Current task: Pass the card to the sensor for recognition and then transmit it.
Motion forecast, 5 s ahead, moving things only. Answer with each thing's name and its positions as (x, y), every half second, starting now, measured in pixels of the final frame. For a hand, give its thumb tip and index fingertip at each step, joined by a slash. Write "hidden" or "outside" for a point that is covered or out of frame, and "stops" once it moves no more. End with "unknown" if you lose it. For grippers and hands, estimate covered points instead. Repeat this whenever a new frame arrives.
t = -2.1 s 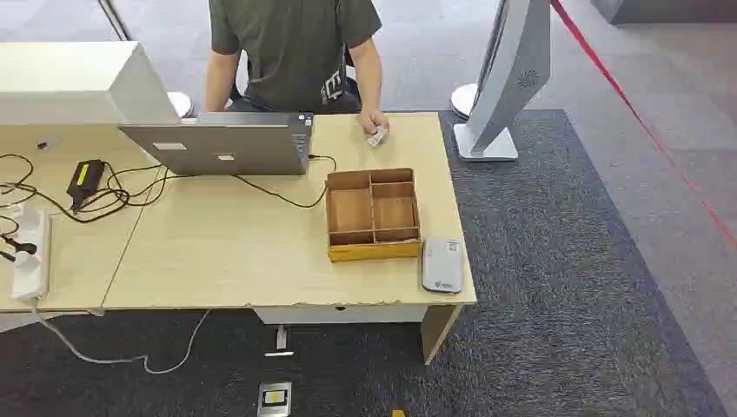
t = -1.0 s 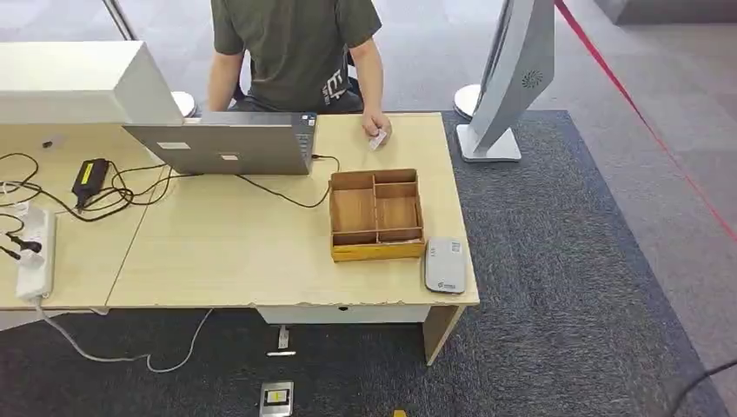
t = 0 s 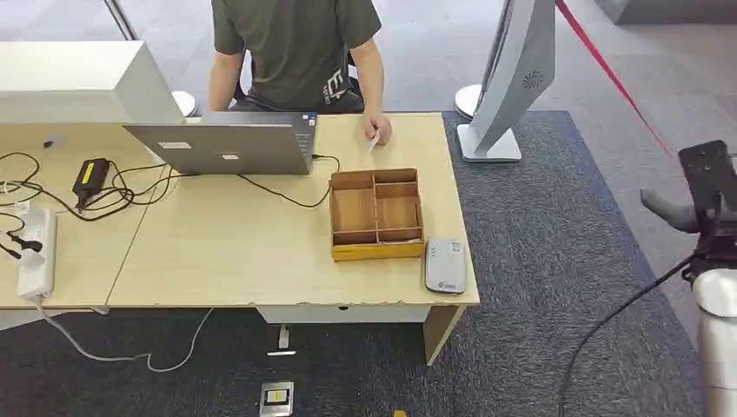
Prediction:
small white card: (374, 139) (372, 139) (371, 139) (371, 139) (371, 138) (365, 120) (428, 161) (436, 181) (439, 177) (442, 176) hidden
robot hand: (644, 195)/(728, 154) (596, 182)/(664, 115) (571, 183)/(633, 105) (518, 179)/(551, 98) (455, 172)/(455, 90) (424, 184)/(421, 108) (443, 187)/(444, 114) (439, 194)/(438, 121) (434, 184)/(432, 131) (439, 175)/(435, 145) (442, 176)/(438, 152)
human hand: (371, 136)/(378, 141) (370, 137)/(376, 141) (369, 137)/(374, 141) (368, 137)/(374, 141) (367, 137)/(374, 141) (364, 118)/(368, 126) (434, 151)/(442, 154) (436, 170)/(443, 172) (433, 168)/(441, 170) (430, 172)/(436, 175) (412, 136)/(418, 146)

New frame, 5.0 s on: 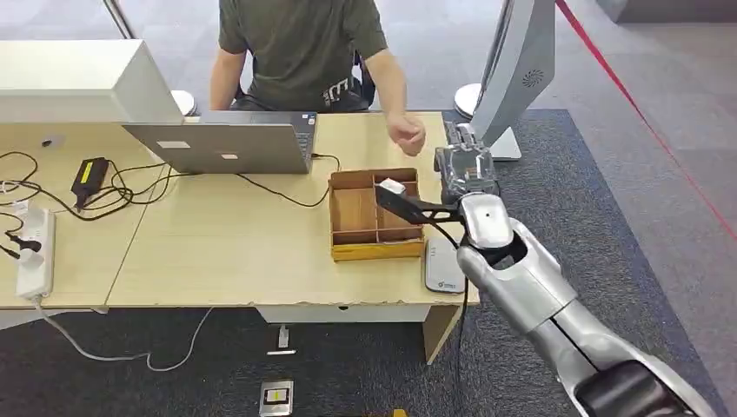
robot hand: (442, 176)/(438, 152) (456, 198)/(450, 179) (460, 208)/(453, 191) (465, 217)/(457, 201) (470, 228)/(464, 213) (476, 241)/(471, 226) (480, 256)/(475, 241) (475, 260)/(470, 246) (469, 253)/(463, 239) (463, 236)/(456, 222) (459, 224)/(452, 210)
human hand: (412, 136)/(418, 146) (396, 138)/(401, 147) (391, 139)/(397, 148) stops

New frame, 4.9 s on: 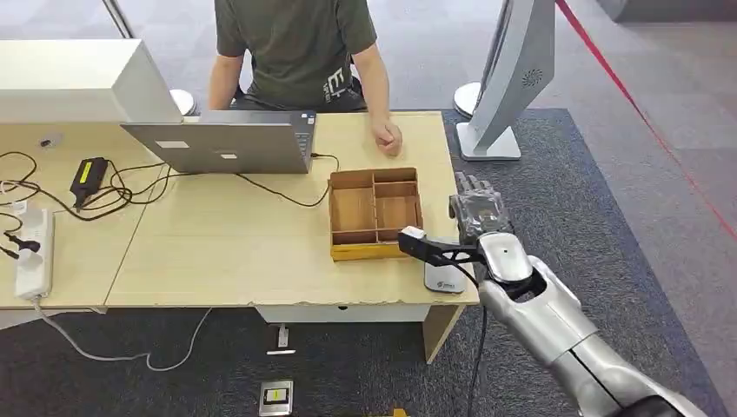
robot hand: (458, 222)/(451, 207) (461, 233)/(455, 218) (464, 243)/(458, 229) (459, 251)/(453, 238) (454, 258)/(446, 245) (446, 268)/(438, 255) (442, 270)/(434, 257) (450, 267)/(442, 254) (456, 264)/(449, 252) (455, 268)/(447, 256) (453, 262)/(446, 249)

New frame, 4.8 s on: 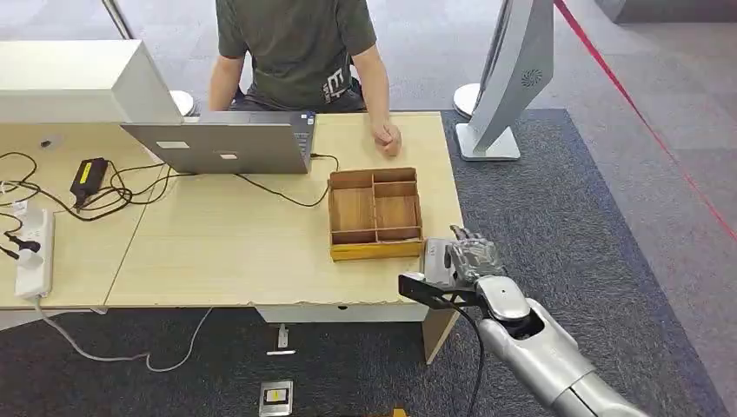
small white card: hidden hidden hidden (433, 186) (405, 166) (404, 157) (391, 142) (373, 125) (362, 119) (359, 128) (358, 136)
robot hand: (454, 271)/(447, 259) (453, 248)/(446, 235) (450, 223)/(441, 207) (430, 189)/(419, 172) (401, 169)/(392, 152) (401, 161)/(394, 144) (397, 164)/(389, 132) (390, 169)/(381, 120) (400, 185)/(390, 122) (437, 217)/(427, 149) (463, 243)/(468, 171)
human hand: (388, 139)/(394, 150) (387, 139)/(393, 150) (387, 139)/(392, 150) (385, 139)/(391, 150) (388, 128)/(395, 135) (397, 138)/(405, 136) (385, 131)/(394, 129) (369, 117)/(377, 118) (358, 113)/(366, 118) (353, 125)/(363, 133) (350, 136)/(362, 146)

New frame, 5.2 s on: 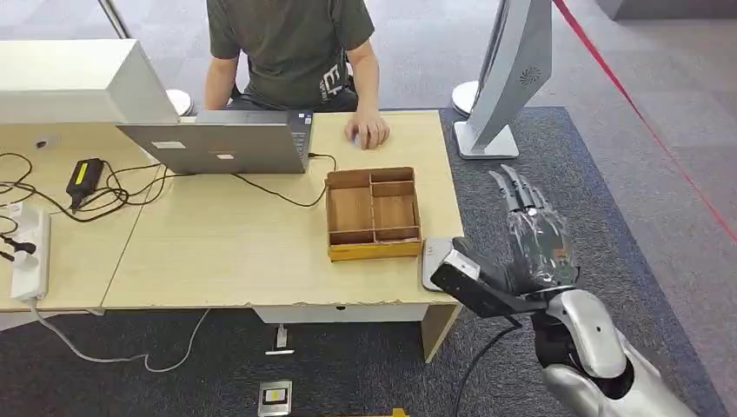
robot hand: (457, 242)/(491, 172) (435, 286)/(468, 207) (407, 302)/(444, 225) (395, 301)/(421, 227) (394, 288)/(400, 217) (390, 271)/(381, 203) (387, 267)/(376, 200) (395, 264)/(385, 199) (410, 263)/(403, 204) (413, 266)/(407, 213) (408, 265)/(400, 218)
human hand: (350, 137)/(365, 146) (351, 141)/(365, 147) (349, 141)/(360, 146) (349, 140)/(360, 145) (359, 137)/(367, 142) (365, 132)/(372, 141) (368, 128)/(372, 140) (369, 126)/(373, 139) (362, 132)/(366, 143) (359, 136)/(366, 145) (359, 137)/(366, 145)

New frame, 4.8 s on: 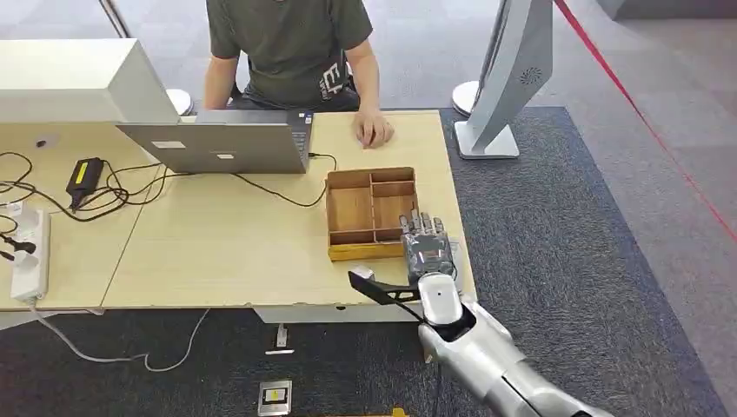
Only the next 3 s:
wooden organizer box: (373, 213) (373, 214) (373, 214) (373, 216) (375, 226) stops
robot hand: (410, 267)/(402, 217) (405, 261)/(398, 221) (399, 254)/(394, 226) (394, 249)/(390, 230) (391, 252)/(385, 233) (390, 252)/(385, 234) (387, 226)/(381, 205)

